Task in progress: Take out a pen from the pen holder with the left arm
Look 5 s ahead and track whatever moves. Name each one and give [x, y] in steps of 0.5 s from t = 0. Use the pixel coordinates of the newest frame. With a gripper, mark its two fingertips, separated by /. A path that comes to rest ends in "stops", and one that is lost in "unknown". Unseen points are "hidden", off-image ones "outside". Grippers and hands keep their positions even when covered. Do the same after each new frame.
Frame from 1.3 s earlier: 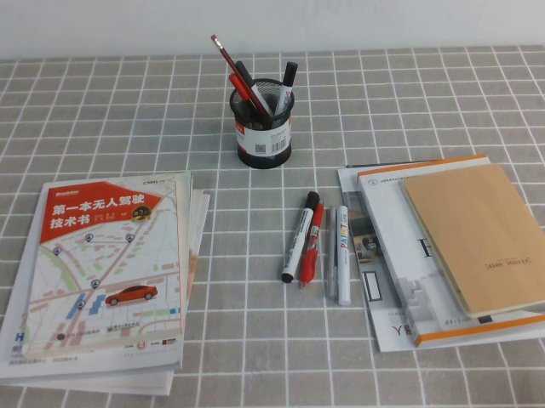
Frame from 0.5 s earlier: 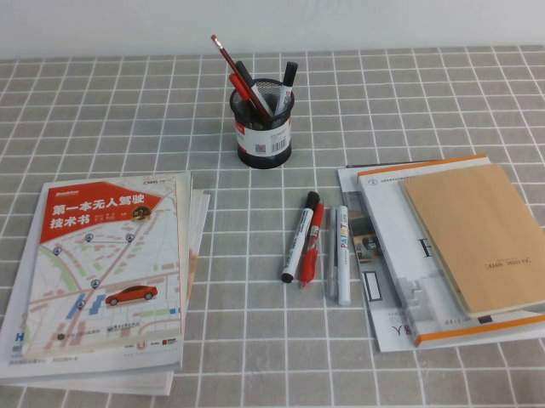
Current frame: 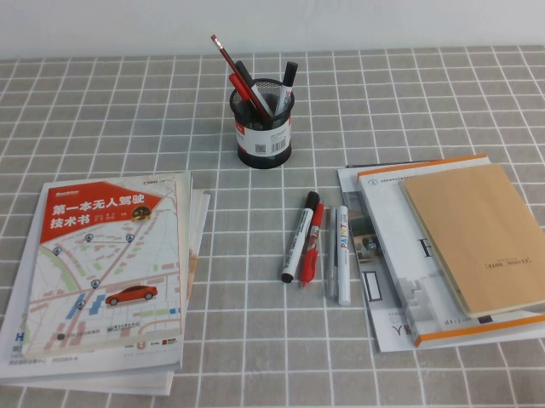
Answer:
red pencil: [246, 88] [246, 88] [246, 88] [246, 88] [246, 88] [246, 88] [246, 88] [247, 88] [248, 85] [233, 104] [206, 141]
black robot gripper: outside outside outside [54, 128]/[38, 115] [151, 80]/[127, 67] [215, 49]/[187, 37] [229, 44]/[202, 33] [229, 43]/[215, 36] [228, 38]/[222, 33] [223, 48]/[217, 44] [214, 71]/[207, 69]

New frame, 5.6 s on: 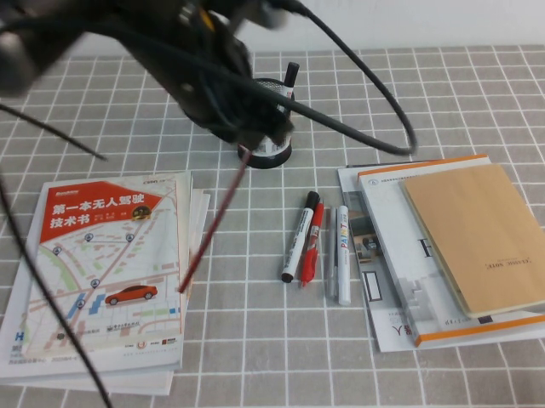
red pencil: [216, 218] [249, 230] [270, 237] [274, 238] [278, 239] stops
black robot gripper: [254, 148]/[244, 146] [280, 165]/[272, 163] [298, 177]/[290, 175] [302, 180]/[294, 179] [307, 184]/[299, 182] [307, 175]/[296, 174] [301, 149]/[282, 147] [289, 140]/[264, 131] [252, 204]/[229, 155] [159, 255]/[137, 208] [66, 300]/[48, 291]

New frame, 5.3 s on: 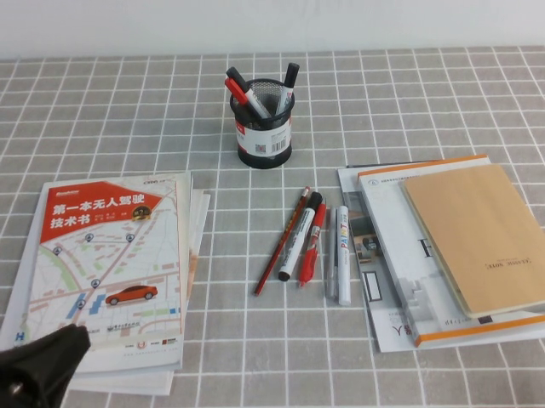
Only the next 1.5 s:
black robot gripper: [87, 338]/[75, 329] outside [7, 379]/[1, 376] [8, 382]/[2, 377]

